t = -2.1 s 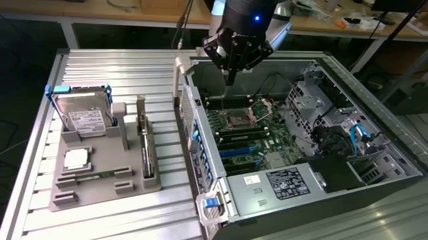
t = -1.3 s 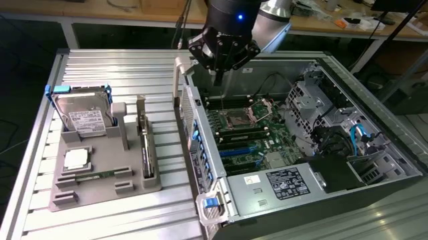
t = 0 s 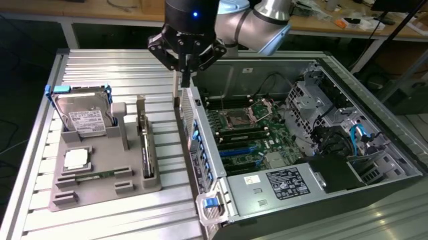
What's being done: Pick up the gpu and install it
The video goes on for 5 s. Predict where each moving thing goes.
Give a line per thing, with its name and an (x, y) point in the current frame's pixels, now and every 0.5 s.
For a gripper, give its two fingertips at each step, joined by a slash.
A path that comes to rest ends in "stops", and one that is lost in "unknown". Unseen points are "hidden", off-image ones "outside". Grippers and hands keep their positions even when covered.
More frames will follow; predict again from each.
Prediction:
gripper: (183, 84)/(183, 84) (174, 84)/(173, 84) (165, 85)/(164, 85) (155, 85)/(155, 85) (146, 86)/(146, 86) (137, 86)/(136, 86) (137, 86)/(136, 86) (142, 86)/(132, 86) (144, 85)/(129, 86) (144, 86)/(129, 87) (144, 90)/(129, 91)

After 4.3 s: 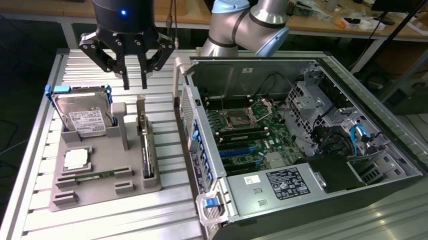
gripper: (144, 85)/(128, 86) (144, 89)/(129, 90) (144, 93)/(129, 94) (145, 95)/(130, 96) (145, 98)/(130, 99) (145, 100)/(130, 101) (145, 102)/(131, 103) (145, 104)/(131, 105) (146, 106)/(131, 107) (146, 110)/(132, 111) (147, 116)/(132, 117)

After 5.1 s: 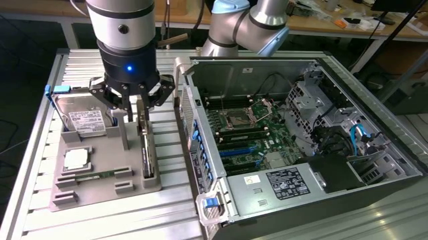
gripper: (147, 117)/(133, 118) (147, 121)/(133, 122) (148, 124)/(134, 125) (148, 126)/(134, 128) (148, 129)/(135, 131) (150, 132)/(136, 133) (151, 135)/(138, 136) (153, 137)/(140, 138) stops

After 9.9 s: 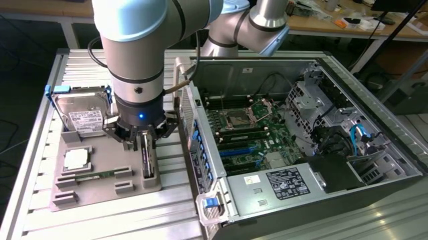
gripper: (154, 145)/(138, 147) (154, 144)/(137, 146) (151, 143)/(140, 144) (149, 142)/(141, 143) (149, 142)/(141, 143) (149, 143)/(141, 144) (149, 143)/(141, 144) (149, 143)/(141, 143) (149, 141)/(141, 142) (149, 139)/(141, 140) (149, 138)/(141, 138)

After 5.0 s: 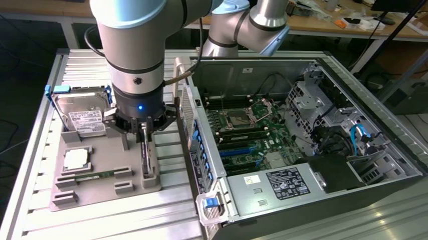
slim graphics card: (144, 139) (144, 136) (144, 134) (143, 132) (143, 130) (143, 128) (143, 126) (142, 124) (142, 122) (142, 121) (142, 119)
gripper: (149, 138)/(141, 138) (149, 135)/(140, 136) (149, 133)/(140, 133) (148, 130)/(140, 131) (148, 128)/(139, 129) (148, 125)/(139, 126) (148, 123)/(139, 124) (148, 121)/(139, 122) (147, 119)/(138, 120) (147, 118)/(138, 118) (147, 115)/(138, 116)

